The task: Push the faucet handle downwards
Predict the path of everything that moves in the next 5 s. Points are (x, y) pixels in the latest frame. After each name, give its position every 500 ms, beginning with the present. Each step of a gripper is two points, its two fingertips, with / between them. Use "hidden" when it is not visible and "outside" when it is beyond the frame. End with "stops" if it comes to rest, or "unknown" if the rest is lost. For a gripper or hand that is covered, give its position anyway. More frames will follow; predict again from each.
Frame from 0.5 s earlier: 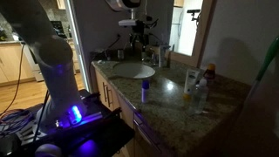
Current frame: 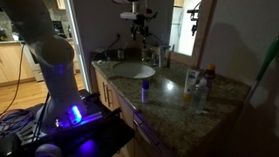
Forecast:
gripper: (144, 43)/(135, 41) (147, 36)/(139, 34) (148, 47)/(142, 43) (149, 48)/(144, 45) (151, 51)/(146, 48) (153, 52)/(148, 48) (153, 52)/(149, 50) (150, 52)/(149, 52) (153, 54)/(151, 53) (154, 51)/(149, 47) (154, 51)/(149, 47)

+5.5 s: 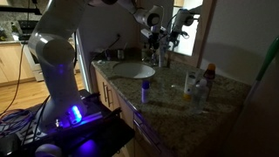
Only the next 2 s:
gripper: (154, 52)/(150, 49) (153, 52)/(151, 51) (152, 53)/(150, 52) (149, 56)/(147, 55) (147, 59)/(143, 57)

